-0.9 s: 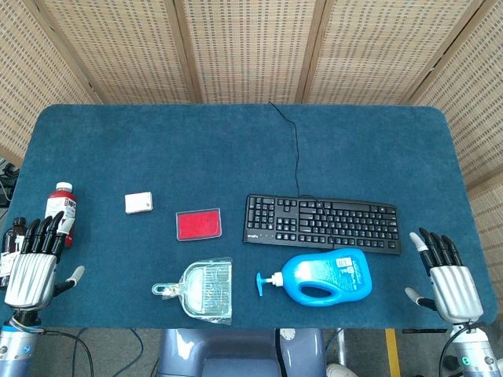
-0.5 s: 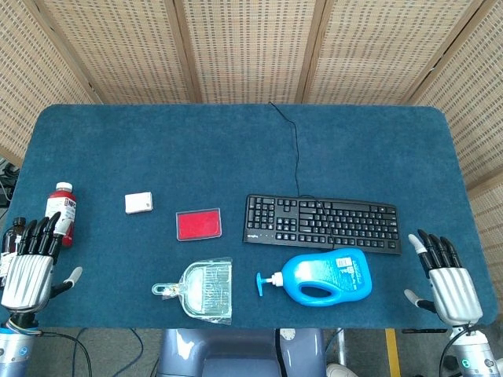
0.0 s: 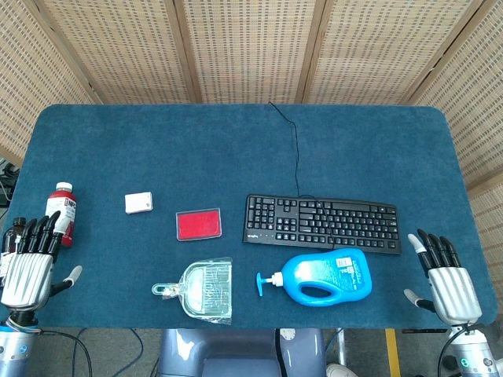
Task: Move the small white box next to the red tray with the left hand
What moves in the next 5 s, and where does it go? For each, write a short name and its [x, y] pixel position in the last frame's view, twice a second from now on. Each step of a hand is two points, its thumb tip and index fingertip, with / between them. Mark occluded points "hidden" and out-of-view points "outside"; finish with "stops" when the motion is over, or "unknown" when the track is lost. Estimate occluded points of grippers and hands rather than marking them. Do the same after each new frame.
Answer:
small white box: [138, 203] [138, 203] [138, 203] [138, 203] [138, 203] [138, 203] [141, 202] [160, 191] [184, 193] [198, 197] [203, 198]
left robot hand: [80, 267]/[69, 218] [80, 258]/[68, 207] [100, 228]/[98, 176] [114, 216]/[116, 173] [128, 216]/[130, 180] [134, 217]/[135, 186] [137, 212]/[138, 189] [156, 203]/[157, 178] [180, 204]/[181, 179] [194, 208]/[196, 182] [200, 210]/[204, 177]
right robot hand: [406, 291]/[409, 236] [406, 291]/[410, 236] [404, 291]/[408, 236] [405, 289]/[408, 234] [404, 288]/[407, 233] [405, 287]/[408, 232] [404, 287]/[407, 232] [407, 286]/[412, 231] [410, 283]/[417, 228] [412, 281]/[420, 226] [412, 281]/[420, 225]

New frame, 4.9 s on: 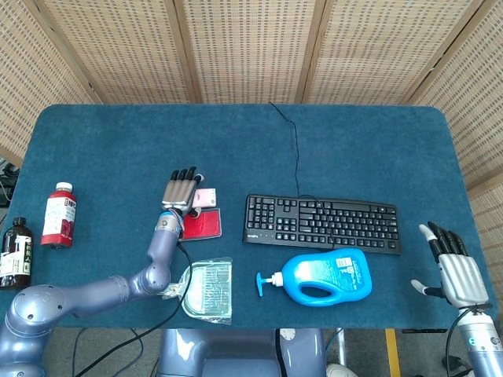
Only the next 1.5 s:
left robot hand: [200, 210]/[203, 177] [203, 211]/[207, 174] [174, 221]/[174, 173] [104, 257]/[101, 210]

